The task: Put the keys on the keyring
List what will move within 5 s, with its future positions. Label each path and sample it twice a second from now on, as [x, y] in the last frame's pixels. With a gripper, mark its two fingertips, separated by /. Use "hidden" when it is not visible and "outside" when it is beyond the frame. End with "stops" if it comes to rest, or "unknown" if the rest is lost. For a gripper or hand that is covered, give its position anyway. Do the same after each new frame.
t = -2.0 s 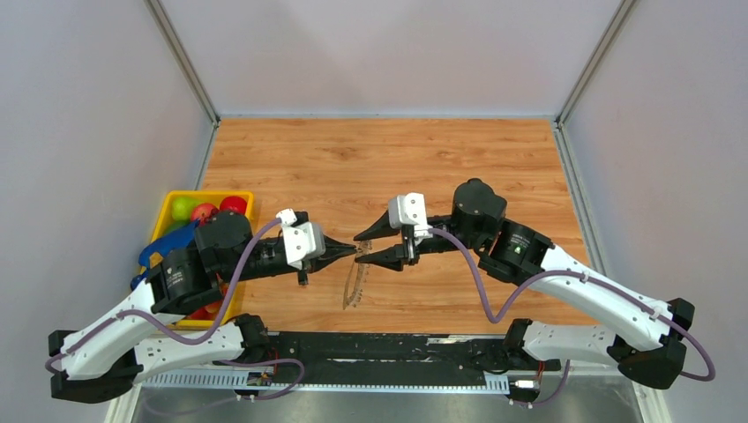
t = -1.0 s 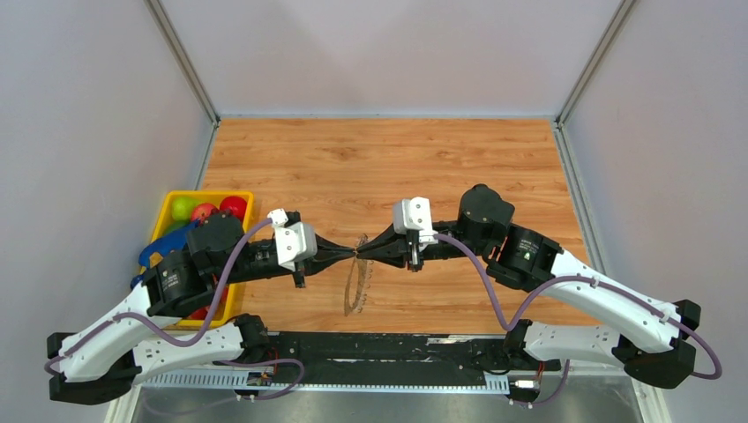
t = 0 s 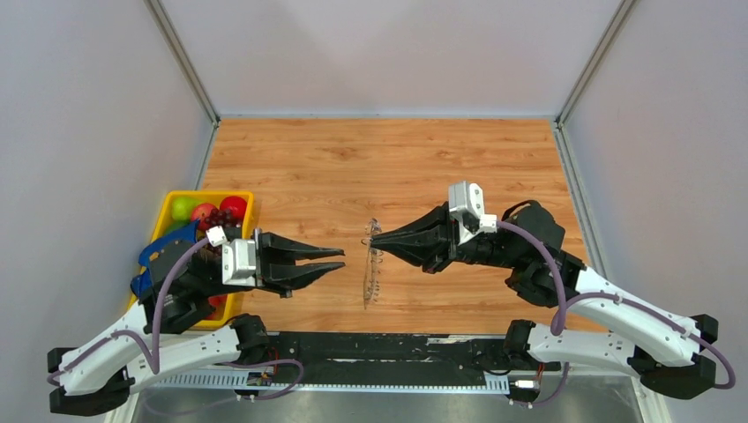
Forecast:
large metal keyring holder: [372, 262] [371, 266] [369, 270] [366, 277] [365, 282] [370, 283] [373, 289] [372, 291] [371, 287] [370, 286] [370, 279]
robot's left gripper: [344, 252]/[345, 260] [352, 245]/[353, 254] [358, 247]/[358, 255] [361, 248]/[362, 257] [364, 254]/[364, 254] [368, 262]/[368, 262] [367, 273]/[367, 273] [366, 272]/[366, 272] [367, 267]/[367, 267] stops
robot's right gripper: [371, 241]/[371, 241] [368, 247]/[368, 247] [370, 249]/[370, 249] [367, 253]/[367, 253] [366, 256]/[366, 256] [369, 274]/[369, 254] [388, 274]/[391, 246] [382, 279]/[382, 259] [374, 278]/[373, 262] [369, 271]/[369, 261] [368, 264]/[368, 264]

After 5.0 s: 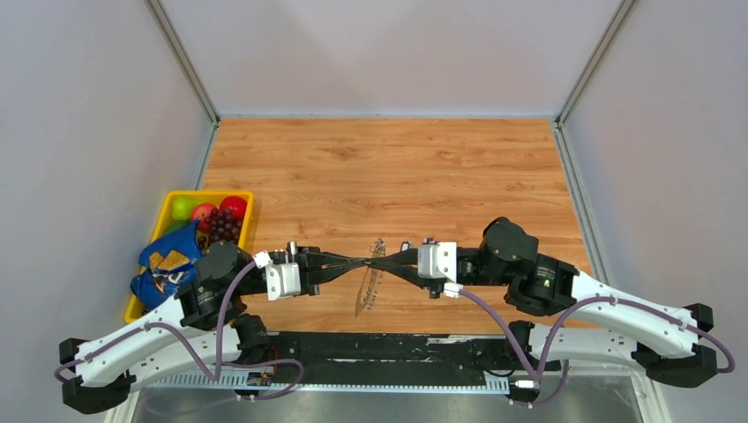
large metal keyring holder: [370, 278] [373, 283] [382, 291] [413, 270] [451, 253] [459, 253] [465, 254] [466, 257] [464, 256] stops
robot's left gripper: [368, 261]/[368, 261] [353, 268]/[353, 275] [352, 268]/[352, 276] [376, 245]/[380, 257] [389, 232]/[400, 249] [402, 221]/[413, 231] [410, 228]/[419, 235] [409, 230]/[417, 238] [409, 236]/[414, 241] [409, 242]/[412, 244] [405, 245]/[405, 245]
robot's right gripper: [368, 264]/[368, 264] [373, 265]/[373, 265] [386, 273]/[386, 273] [406, 250]/[406, 250] [457, 225]/[457, 225] [463, 232]/[463, 232] [475, 233]/[475, 233] [476, 235]/[476, 235] stops

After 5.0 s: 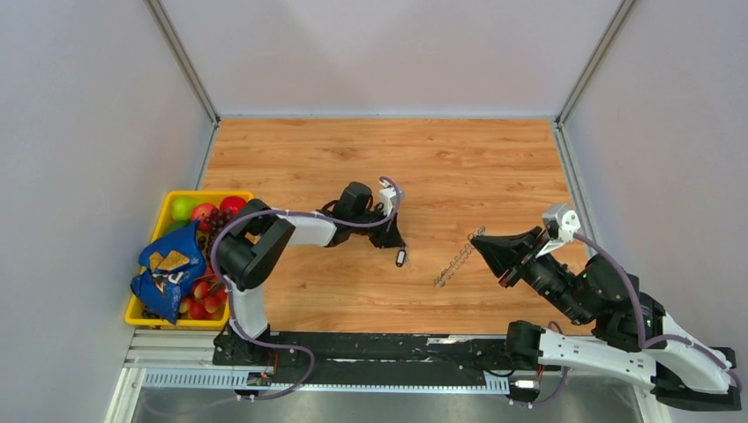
large metal keyring holder: [459, 258] [441, 271] [418, 280] [391, 299] [382, 326] [376, 342] [372, 338] [363, 335] [355, 325] [351, 321] [355, 328]
key with black tag: [401, 256] [406, 231] [387, 230] [366, 257] [357, 283] [345, 306] [339, 312] stops
robot's left gripper: [405, 244]/[405, 244] [407, 217]/[407, 217] [386, 225]/[386, 225] [364, 247]/[364, 247] [353, 276]/[353, 276] [339, 304]/[339, 304] [334, 307]/[334, 307] [331, 306]/[331, 306] [342, 304]/[342, 304] stops
robot's right gripper: [472, 239]/[472, 239] [449, 246]/[449, 246] [423, 256]/[423, 256] [394, 285]/[394, 285] [384, 318]/[384, 318] [377, 329]/[377, 329] [363, 320]/[363, 320] [359, 312]/[359, 312] [352, 310]/[352, 310] [348, 310]/[348, 310] [349, 304]/[349, 304]

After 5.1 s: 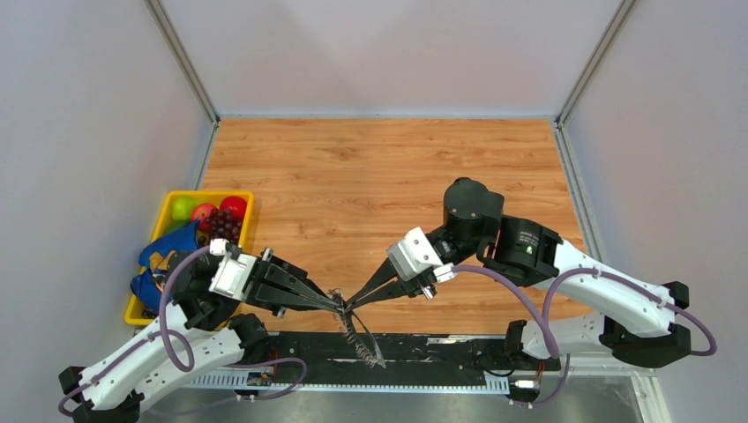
large metal keyring holder: [356, 331] [352, 315] [358, 318] [360, 310] [359, 289] [363, 280] [369, 279] stops
key with black tag: [340, 313] [342, 312] [339, 307] [338, 293] [344, 274] [356, 267] stops
robot's left gripper: [340, 308]/[340, 308] [337, 305]/[337, 305] [337, 303]/[337, 303] [338, 292]/[338, 292] [344, 265]/[344, 276] [351, 247]/[352, 268] [350, 241]/[350, 267] [360, 246]/[359, 261] [363, 250]/[361, 263] [364, 257]/[364, 257] [367, 253]/[367, 253]
robot's right gripper: [348, 303]/[348, 303] [349, 296]/[349, 296] [346, 293]/[346, 293] [347, 275]/[347, 275] [354, 255]/[354, 255] [368, 252]/[368, 252] [368, 255]/[368, 255] [370, 252]/[370, 252] [369, 250]/[369, 250] [367, 251]/[367, 251] [372, 252]/[373, 248]

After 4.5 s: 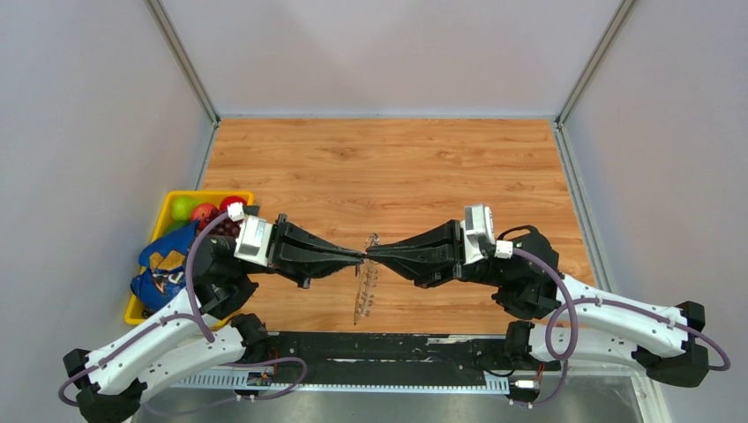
large metal keyring holder: [367, 279] [370, 281] [372, 283] [370, 292] [365, 305] [369, 299] [368, 299] [375, 306] [395, 320] [394, 330] [394, 330]
key with black tag: [356, 269] [357, 272] [358, 276] [358, 282] [357, 291] [356, 293] [354, 290] [352, 295] [350, 316] [349, 331] [349, 331]
robot's left gripper: [364, 257]/[364, 257] [368, 252]/[368, 252] [366, 254]/[366, 254] [367, 274]/[367, 274] [362, 284]/[362, 284] [363, 284]/[363, 284] [360, 284]/[360, 284] [355, 273]/[353, 285] [362, 263]/[361, 279] [357, 254]/[359, 269] [331, 234]/[339, 245]
robot's right gripper: [367, 251]/[367, 251] [373, 253]/[374, 247] [406, 269]/[412, 236] [391, 286]/[392, 263] [377, 290]/[377, 273] [372, 290]/[371, 278] [366, 282]/[366, 282] [374, 272]/[374, 272] [372, 265]/[372, 265] [375, 291]/[383, 264] [384, 324]/[389, 296]

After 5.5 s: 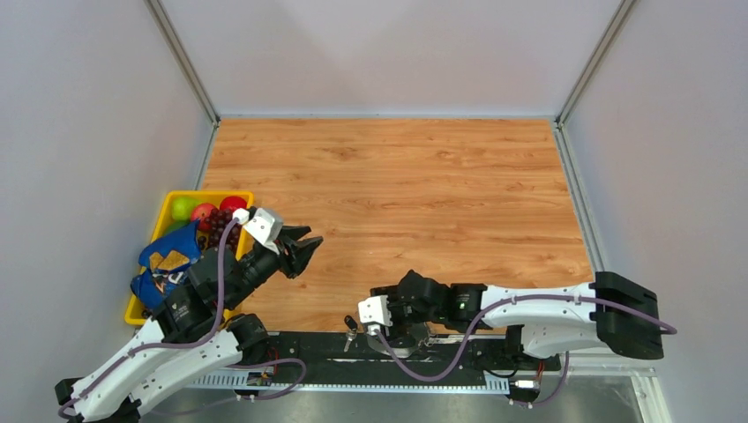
large metal keyring holder: [394, 330] [394, 330] [394, 330] [394, 329] [393, 326] [393, 322] [376, 316] [373, 313] [380, 311] [391, 308] [395, 307]
key with black tag: [349, 331] [349, 331] [349, 331] [350, 329] [351, 322] [353, 315] [352, 301] [357, 296] [365, 292] [372, 285] [375, 284]
robot's left gripper: [310, 227]/[322, 236] [307, 228]/[319, 237] [304, 228]/[316, 237] [304, 228]/[317, 236] [304, 228]/[317, 236] [304, 229]/[316, 238] [325, 236]/[332, 248] [373, 260]/[373, 274] [389, 278]/[387, 289] [377, 265]/[376, 281] [381, 263]/[380, 281]
robot's right gripper: [375, 327]/[371, 302] [368, 329]/[361, 314] [363, 330]/[357, 317] [363, 329]/[358, 320] [360, 326]/[360, 326] [361, 319]/[361, 319] [366, 303]/[366, 303] [378, 301]/[378, 301] [385, 297]/[385, 297] [388, 286]/[388, 286] [387, 276]/[387, 276]

